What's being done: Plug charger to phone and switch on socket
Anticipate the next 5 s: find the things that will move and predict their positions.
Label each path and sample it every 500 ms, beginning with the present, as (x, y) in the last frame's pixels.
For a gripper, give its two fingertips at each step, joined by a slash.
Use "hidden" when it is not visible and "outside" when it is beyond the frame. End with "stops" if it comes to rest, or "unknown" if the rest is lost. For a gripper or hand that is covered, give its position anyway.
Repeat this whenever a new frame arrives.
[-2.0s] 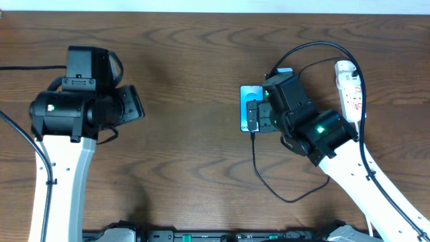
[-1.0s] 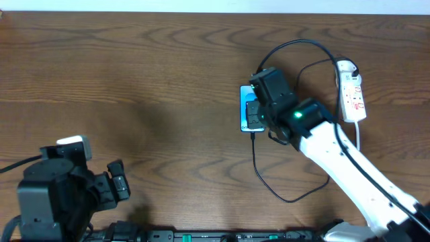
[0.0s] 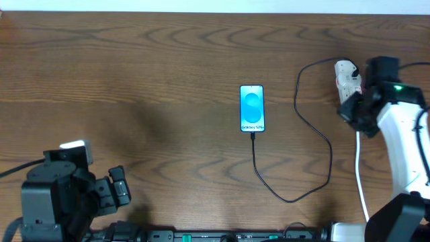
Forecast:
robot's left gripper: (75, 176)/(121, 168) (70, 188)/(116, 179) (66, 195)/(114, 187) (66, 195)/(114, 187) (66, 195)/(114, 187) (57, 226)/(106, 218) (55, 240)/(104, 232) stops
robot's right gripper: (350, 121)/(350, 121) (376, 105)/(376, 105) (375, 90)/(375, 90) (369, 91)/(369, 91) (365, 90)/(365, 90) (361, 88)/(361, 88) (357, 89)/(357, 89) stops

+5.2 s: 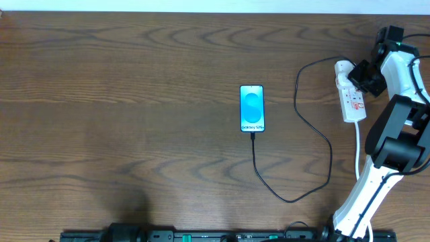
robot's left gripper: (55, 240)/(104, 232) (55, 240)/(104, 232) (55, 240)/(104, 232) (55, 240)/(104, 232) (55, 240)/(104, 232) (55, 240)/(104, 232) (54, 240)/(104, 233) outside outside stops
robot's right gripper: (358, 88)/(358, 88) (371, 60)/(371, 60) (416, 40)/(416, 40) outside outside outside outside outside outside (407, 149)/outside (370, 130)/(401, 153)

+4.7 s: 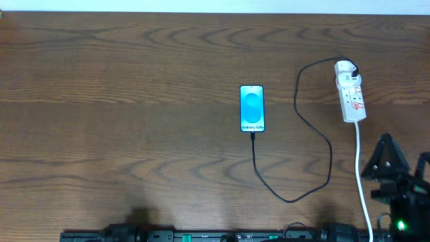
robot's right gripper: (388, 133)/(423, 150) (366, 130)/(394, 154) (354, 130)/(379, 150) (330, 132)/(359, 141) (316, 133)/(346, 136) (316, 134)/(347, 136) (313, 136)/(344, 139) (314, 136)/(346, 139) (317, 136)/(350, 139) stops

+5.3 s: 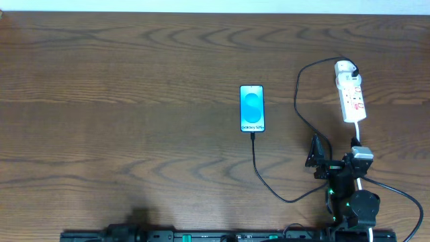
robot's left gripper: outside outside outside outside outside outside (74, 188)/(117, 177) (88, 175)/(127, 166) (91, 170)/(129, 162) (99, 144)/(137, 141) (104, 143)/(139, 139)

